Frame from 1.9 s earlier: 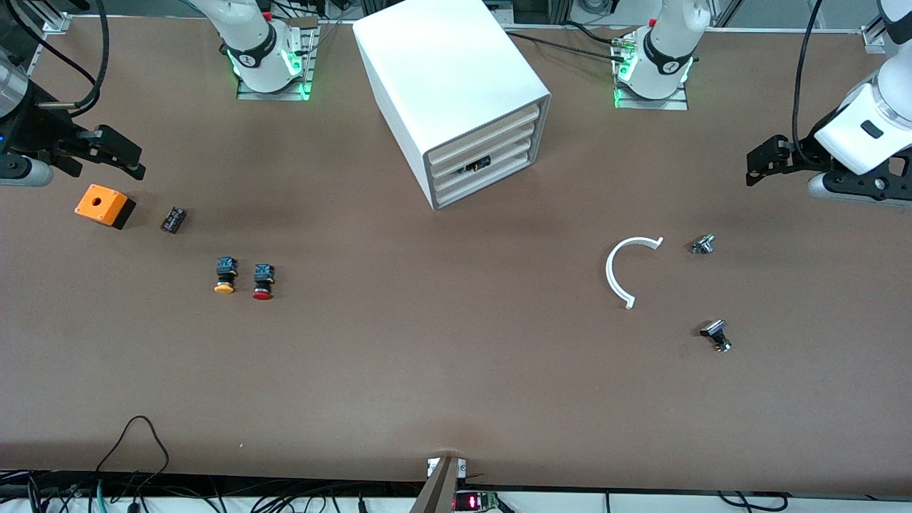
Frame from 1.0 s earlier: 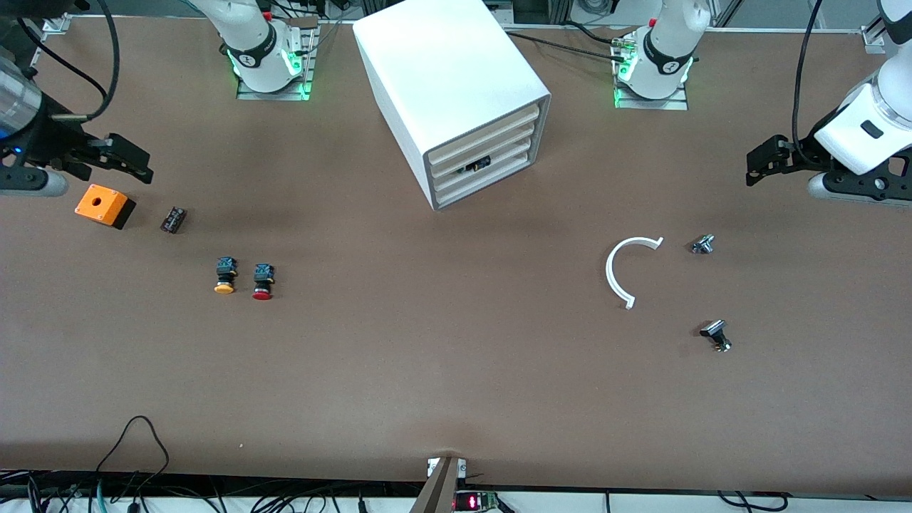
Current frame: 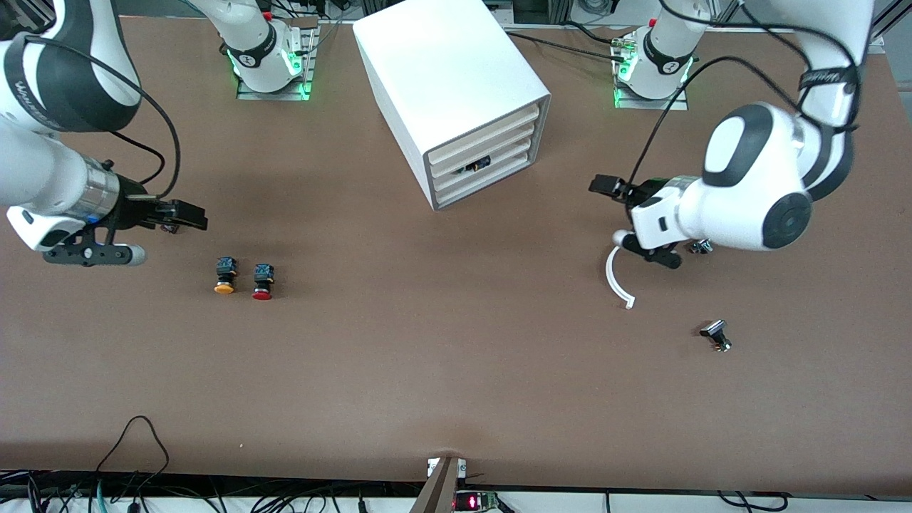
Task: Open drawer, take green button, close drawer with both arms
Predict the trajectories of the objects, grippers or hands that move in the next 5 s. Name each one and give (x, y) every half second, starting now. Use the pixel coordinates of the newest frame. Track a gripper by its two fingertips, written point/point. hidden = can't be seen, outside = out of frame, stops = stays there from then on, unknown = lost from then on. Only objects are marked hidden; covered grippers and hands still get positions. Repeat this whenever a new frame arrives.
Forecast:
green push button: (476, 165) (476, 165) (476, 165) (476, 165) (476, 165) (477, 166) (491, 188) (504, 213) (509, 224) stops
white drawer: (463, 134) (463, 134) (463, 134) (463, 134) (463, 134) (464, 136) (478, 156) (492, 179) (498, 189) stops
robot's left gripper: (589, 187)/(623, 204) (534, 203)/(548, 224) (509, 172)/(515, 190) (503, 156)/(506, 169) (495, 153)/(498, 161) (497, 157)/(498, 160) (516, 184)/(517, 187) (529, 212)/(530, 216) (537, 223)/(538, 227) (558, 218)/(565, 236) (588, 216)/(610, 232)
robot's right gripper: (157, 224)/(204, 226) (179, 240)/(223, 246) (204, 242)/(248, 252) (212, 242)/(254, 256) (231, 244)/(273, 262) (263, 249)/(302, 272) (310, 246)/(345, 275) (362, 241)/(393, 273) (425, 234)/(449, 269) (478, 227)/(495, 262) (509, 214)/(524, 246)

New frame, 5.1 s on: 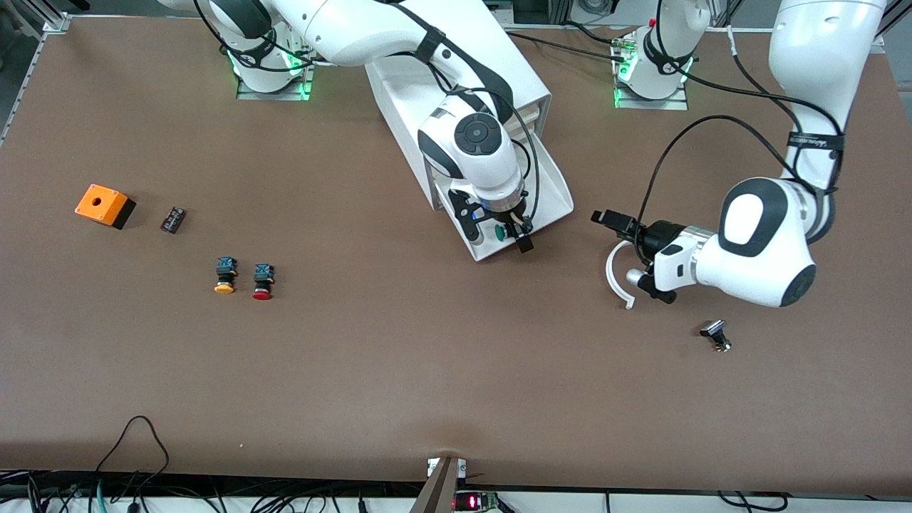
green push button: (512, 229) (513, 231) (513, 233) (488, 246) (429, 262) (374, 278) (328, 288) (313, 284) (296, 285) stops
white drawer: (502, 194) (502, 195) (503, 197) (503, 197) (503, 197) (503, 197) (501, 193) (490, 175) (476, 153) (466, 138) (463, 134)
robot's left gripper: (595, 216)/(620, 231) (631, 225)/(674, 230) (647, 236)/(694, 243) (641, 246)/(686, 251) (581, 269)/(622, 260) (538, 275)/(571, 261) (518, 254)/(550, 241) (503, 230)/(537, 219) (489, 208)/(522, 197) (480, 190)/(514, 179) (475, 180)/(509, 168)
robot's right gripper: (509, 213)/(525, 245) (516, 218)/(526, 238) (520, 222)/(527, 235) (495, 232)/(504, 247) (430, 242)/(447, 251) (350, 268)/(369, 268) (316, 276)/(333, 274) (306, 273)/(321, 272) (284, 275)/(305, 274) (248, 279)/(289, 276) (200, 271)/(247, 269)

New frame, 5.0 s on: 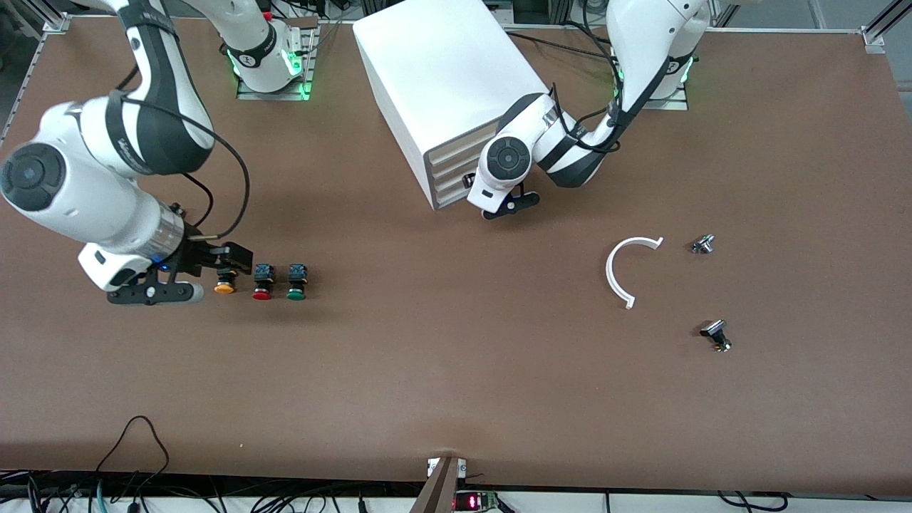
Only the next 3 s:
robot's left gripper: (475, 180)/(509, 168) (475, 180)/(509, 169) (522, 213)/(560, 202) (608, 231)/(656, 229) (723, 210)/(781, 220) (749, 183)/(808, 190) (745, 173)/(803, 181)
robot's right gripper: (199, 271)/(246, 269) (153, 245)/(204, 245) (105, 196)/(160, 203) (92, 188)/(147, 195) (97, 190)/(153, 196) (100, 190)/(155, 195) (87, 190)/(144, 194)

